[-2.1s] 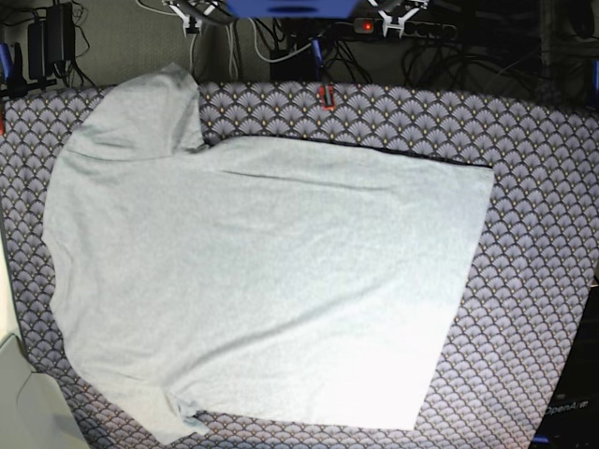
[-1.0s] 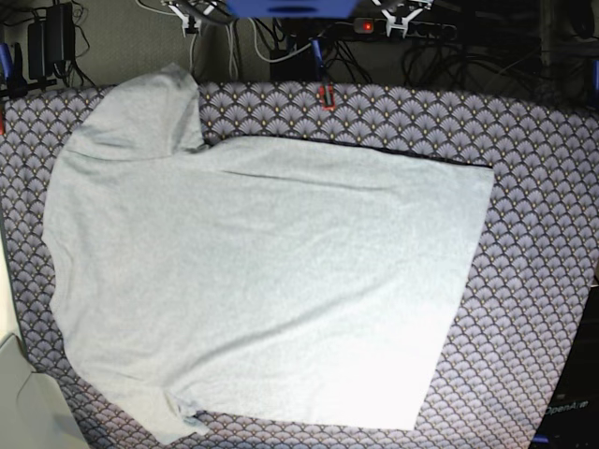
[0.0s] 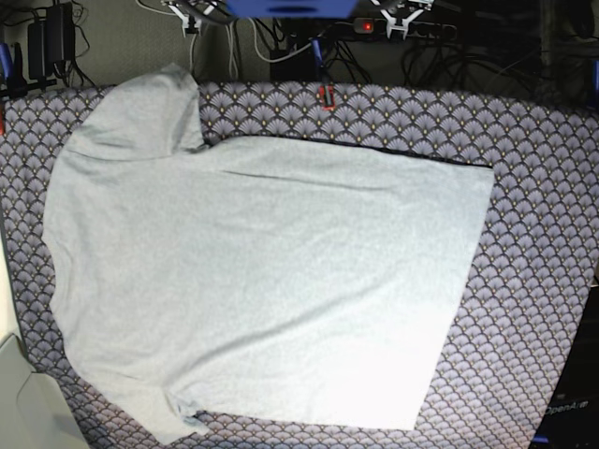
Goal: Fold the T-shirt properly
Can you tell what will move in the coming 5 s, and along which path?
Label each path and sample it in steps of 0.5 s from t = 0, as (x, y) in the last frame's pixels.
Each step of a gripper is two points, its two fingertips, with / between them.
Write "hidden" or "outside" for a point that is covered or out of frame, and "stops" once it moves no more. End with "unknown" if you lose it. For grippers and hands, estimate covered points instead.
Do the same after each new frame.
robot's left gripper: outside outside (427, 14)/(427, 14) (437, 54)/(437, 54) (517, 96)/(509, 98) (529, 121)/(516, 126) (536, 131)/(513, 139) (536, 133)/(513, 142) (536, 132)/(513, 141) (537, 141)/(514, 150) (533, 139)/(511, 149)
robot's right gripper: outside outside (152, 16)/(150, 16) (97, 69)/(95, 69) (58, 121)/(45, 122) (74, 119)/(58, 120) (72, 115)/(52, 112) (91, 120)/(69, 117) (99, 125)/(79, 120) (115, 120)/(93, 116) (117, 120)/(108, 119)

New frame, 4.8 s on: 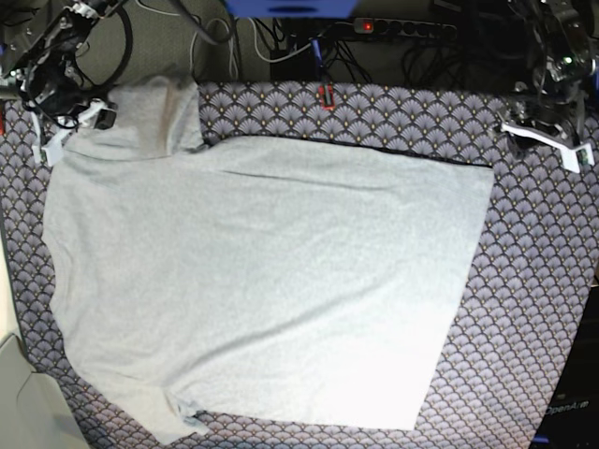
light grey T-shirt: (253, 265) (253, 265) (253, 265) (253, 265) (253, 265) (253, 265) (253, 264) (253, 262) (258, 253) (260, 248) (259, 263)
robot's left gripper: (535, 145)/(513, 154) (531, 150)/(510, 160) (514, 169)/(513, 170) (514, 170)/(498, 179) (503, 180)/(487, 189) (495, 179)/(480, 188) (481, 180)/(476, 184) (478, 172)/(477, 173) (502, 165)/(501, 166) (506, 143)/(504, 143) (512, 176)/(510, 177)
robot's right gripper: (113, 118)/(95, 115) (124, 123)/(122, 123) (119, 122)/(117, 121) (119, 121)/(117, 121) (118, 121)/(116, 121) (116, 119)/(114, 119) (116, 119)/(114, 119) (101, 113)/(98, 113) (95, 112)/(93, 113) (78, 123)/(75, 124) (56, 177)/(54, 178)

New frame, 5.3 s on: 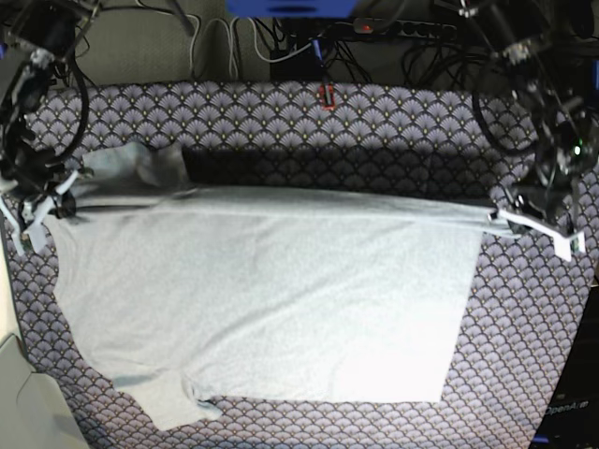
light grey T-shirt: (256, 288) (252, 298) (257, 304) stops
robot's left gripper: (514, 229)/(512, 230) (478, 280)/(477, 280) (483, 299)/(481, 299) (482, 306)/(480, 306) (516, 304)/(467, 314) (496, 251)/(450, 262) (495, 229)/(454, 248) (488, 230)/(447, 249) (485, 232)/(443, 249) (465, 236)/(456, 240) (460, 236)/(459, 237)
robot's right gripper: (72, 211)/(70, 212) (81, 266)/(80, 266) (98, 308)/(96, 308) (103, 307)/(100, 308) (100, 299)/(79, 304) (82, 253)/(63, 255) (89, 251)/(69, 253) (96, 252)/(76, 253) (96, 252)/(76, 254) (95, 252)/(76, 254) (72, 257)/(53, 257)

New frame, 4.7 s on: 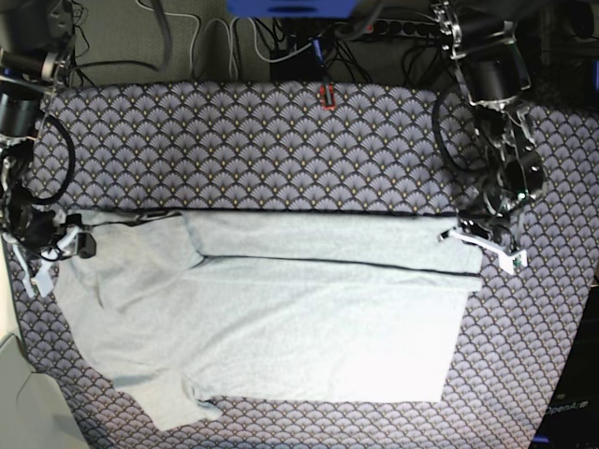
light grey T-shirt: (257, 305) (257, 305) (257, 304) (258, 303) (258, 303) (258, 293) (262, 267) (265, 240) (268, 223) stops
robot's left gripper: (460, 236)/(458, 237) (460, 236)/(459, 237) (459, 235)/(457, 236) (459, 230)/(457, 231) (463, 230)/(461, 231) (470, 219)/(468, 219) (485, 196)/(483, 196) (487, 159)/(485, 159) (497, 138)/(495, 139) (505, 136)/(486, 139) (532, 178)/(483, 186)
robot's right gripper: (94, 252)/(74, 254) (67, 257)/(48, 256) (62, 239)/(43, 238) (68, 224)/(50, 221) (66, 224)/(62, 223) (57, 212)/(55, 212) (55, 184)/(54, 184) (54, 149)/(52, 149) (56, 135)/(54, 135) (58, 129)/(41, 132) (10, 167)/outside

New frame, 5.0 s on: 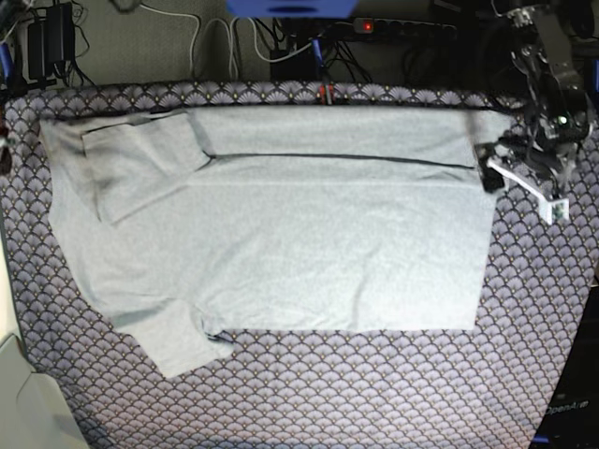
robot's left gripper: (532, 178)/(483, 186) (537, 245)/(489, 258) (538, 249)/(490, 262) (523, 247)/(475, 261) (523, 242)/(475, 256) (522, 238)/(474, 252) (515, 242)/(470, 258) (504, 278)/(465, 299) (481, 300)/(440, 315) (480, 299)/(437, 309) (482, 297)/(440, 307)
robot's right gripper: (10, 167)/outside (54, 285)/(32, 285) (102, 318)/(80, 320) (98, 312)/(76, 308) (97, 303)/(75, 299) (99, 287)/(77, 283) (89, 284)/(86, 283) stops

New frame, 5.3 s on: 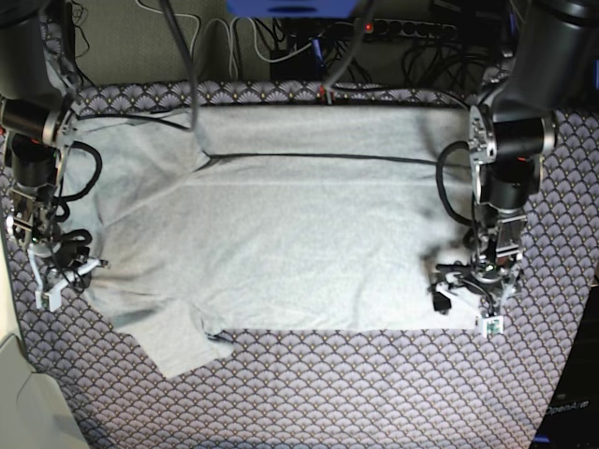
light grey T-shirt: (268, 223) (268, 223) (268, 220) (268, 210) (268, 199) (269, 190) (269, 180) (269, 172) stops
robot's left gripper: (480, 296)/(439, 303) (463, 298)/(461, 298) (463, 291)/(461, 291) (465, 273)/(463, 273) (495, 262)/(493, 263) (499, 236)/(497, 237) (501, 230)/(499, 230) (497, 194)/(495, 194) (502, 190)/(500, 190) (505, 194)/(499, 194) (510, 201)/(499, 201)
robot's right gripper: (89, 282)/(87, 282) (89, 282)/(87, 281) (78, 285)/(76, 285) (67, 268)/(65, 268) (70, 260)/(68, 261) (80, 228)/(77, 229) (51, 217)/(49, 217) (56, 188)/(55, 188) (60, 172)/(58, 172) (55, 166)/(53, 167) (56, 157)/(54, 157)

